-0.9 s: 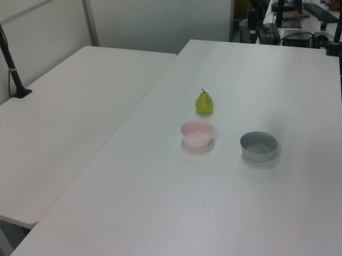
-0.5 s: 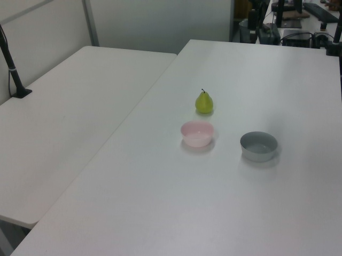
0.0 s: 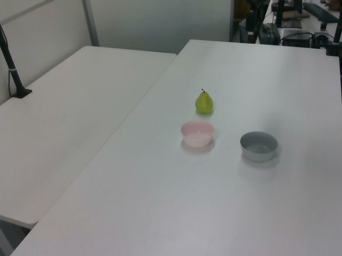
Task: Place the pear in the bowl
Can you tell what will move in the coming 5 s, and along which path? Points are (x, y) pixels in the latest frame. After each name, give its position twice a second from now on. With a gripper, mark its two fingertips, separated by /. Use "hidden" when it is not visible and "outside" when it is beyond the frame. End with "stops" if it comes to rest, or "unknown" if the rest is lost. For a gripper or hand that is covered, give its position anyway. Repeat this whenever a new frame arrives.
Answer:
green pear: (204, 103) (204, 103) (204, 103) (204, 103) (204, 103) (204, 103) (204, 103) (203, 103) (202, 101) (204, 90) (200, 98)
gripper: (257, 30)/(251, 41) (247, 36)/(241, 47) (232, 54)/(226, 66) (220, 71)/(214, 83) (212, 83)/(206, 95) (207, 93)/(202, 104) (207, 96)/(201, 108) (207, 99)/(202, 109) (206, 97)/(201, 108) (208, 84)/(203, 95) (203, 91)/(199, 102)

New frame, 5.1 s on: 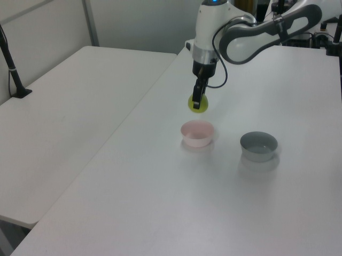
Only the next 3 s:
green pear: (198, 102) (198, 116) (199, 122) (204, 129) stops
gripper: (201, 96)/(197, 107) (200, 110)/(196, 122) (202, 117)/(198, 129) (201, 115)/(196, 130) (201, 104)/(195, 118) (228, 60)/(221, 73) (254, 32)/(247, 43)

